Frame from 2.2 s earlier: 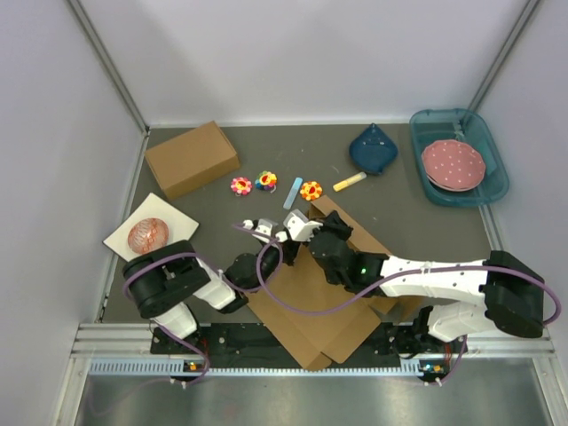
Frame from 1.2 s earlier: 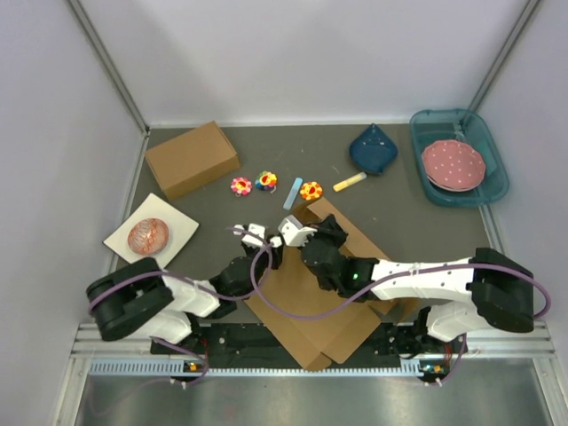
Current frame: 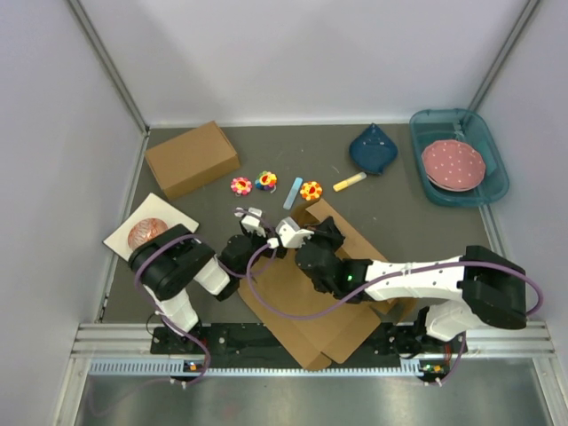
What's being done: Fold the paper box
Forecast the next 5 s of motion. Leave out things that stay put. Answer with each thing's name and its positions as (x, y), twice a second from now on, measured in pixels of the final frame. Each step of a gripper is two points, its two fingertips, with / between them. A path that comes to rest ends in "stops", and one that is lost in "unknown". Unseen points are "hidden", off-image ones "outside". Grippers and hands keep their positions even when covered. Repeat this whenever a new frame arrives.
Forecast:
robot's left gripper: (271, 228)/(290, 233) (280, 226)/(299, 233) (281, 219)/(301, 226) (282, 210)/(301, 219) (295, 216)/(310, 229) (303, 213)/(318, 228) (311, 217)/(317, 223) (299, 208)/(314, 221) (295, 210)/(312, 224) (298, 209)/(315, 223) (301, 208)/(319, 222)

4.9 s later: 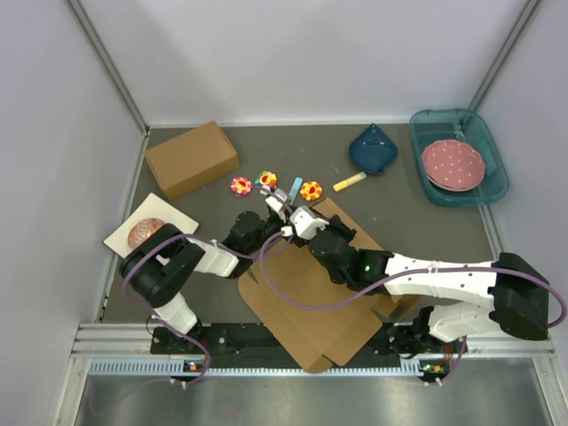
robot's left gripper: (301, 207)/(318, 222) (307, 206)/(322, 222) (314, 199)/(326, 214) (297, 197)/(314, 216) (284, 192)/(303, 211) (260, 185)/(284, 199) (270, 213)/(292, 226) (284, 208)/(304, 223) (296, 209)/(312, 224) (303, 210)/(315, 224) (298, 207)/(314, 223)

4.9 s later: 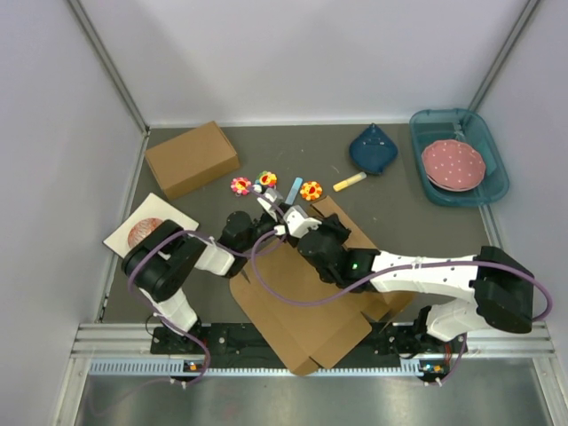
robot's left gripper: (298, 207)/(315, 223) (295, 202)/(311, 220) (290, 206)/(306, 222) (288, 209)/(304, 225) (291, 213)/(306, 229) (292, 211)/(307, 229) (289, 204)/(305, 226) (277, 195)/(297, 214) (254, 195)/(278, 207) (257, 210)/(280, 221) (266, 217)/(289, 230)
robot's right gripper: (332, 217)/(332, 217) (329, 219)/(329, 219) (326, 220)/(326, 220) (324, 223)/(324, 223) (322, 224)/(322, 224) (322, 223)/(322, 223) (317, 226)/(317, 226) (317, 226)/(317, 226) (315, 227)/(315, 227) (319, 223)/(319, 223) (321, 221)/(321, 221)

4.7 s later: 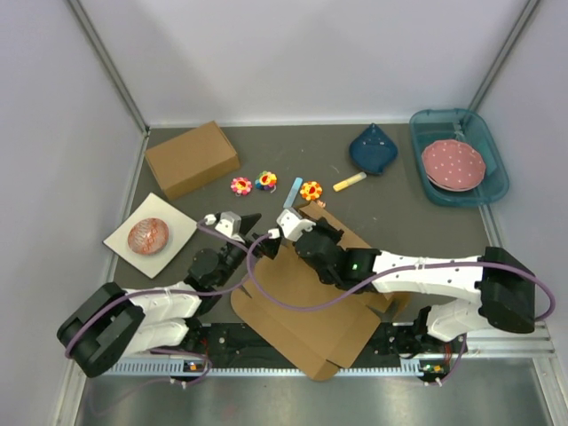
robot's left gripper: (261, 214)/(284, 226) (267, 222)/(290, 236) (269, 219)/(292, 232) (275, 216)/(296, 228) (283, 217)/(301, 231) (275, 217)/(294, 230) (275, 220)/(294, 233) (279, 220)/(297, 233) (282, 216)/(301, 230) stops
robot's right gripper: (322, 220)/(322, 220) (320, 222)/(320, 222) (319, 223)/(319, 223) (319, 223)/(319, 223) (319, 223)/(319, 223) (316, 226)/(318, 224) (307, 236)/(316, 225) (309, 234)/(316, 226) (313, 230)/(318, 224) stops

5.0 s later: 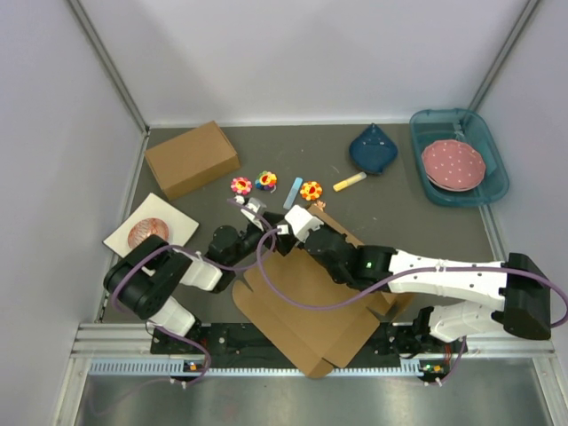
unfolded brown cardboard box: (318, 291) (318, 290) (319, 289) (319, 289) (322, 282) (325, 281) (327, 282) (328, 285) (326, 283) (324, 280) (321, 280)
robot's left gripper: (284, 215)/(302, 229) (290, 216)/(304, 228) (288, 212)/(306, 228) (289, 214)/(308, 230) (299, 211)/(314, 226) (308, 219)/(308, 220) (293, 210)/(311, 227) (297, 201)/(315, 219) (307, 199)/(321, 217) (317, 208)/(318, 208) (314, 199)/(324, 213)
robot's right gripper: (316, 229)/(319, 225) (316, 228)/(320, 225) (317, 228)/(320, 225) (317, 228)/(321, 225) (319, 226)/(322, 223) (318, 226)/(321, 223) (318, 222)/(321, 219) (323, 217)/(327, 214) (327, 214)/(330, 211) (327, 213)/(331, 211) (318, 217)/(321, 215)

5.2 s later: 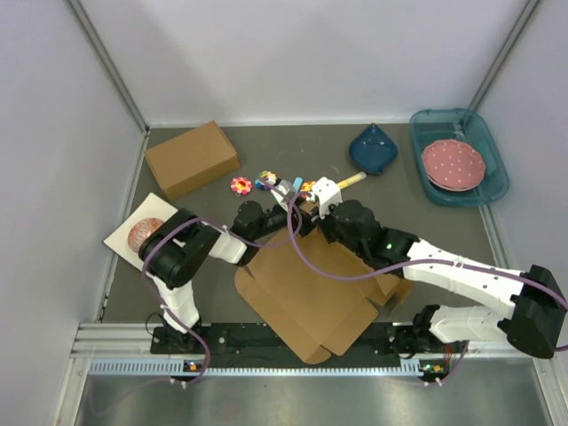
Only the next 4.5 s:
unfolded brown cardboard box: (319, 280) (318, 282) (318, 282) (318, 282) (320, 282) (317, 277) (313, 271) (310, 265) stops
robot's left gripper: (315, 202)/(325, 215) (315, 209)/(316, 209) (299, 213)/(312, 226) (305, 213)/(309, 216) (306, 213)/(306, 213) (294, 217)/(294, 217) (269, 207)/(269, 207) (264, 220)/(264, 220) (259, 220)/(259, 220) (257, 220)/(257, 220)
robot's right gripper: (316, 219)/(319, 216) (313, 218)/(317, 216) (313, 219)/(316, 216) (313, 219)/(316, 216) (312, 219)/(316, 216) (302, 231)/(324, 214) (330, 206)/(362, 196) (347, 206)/(379, 200) (360, 227)/(380, 225) (360, 248)/(378, 249)

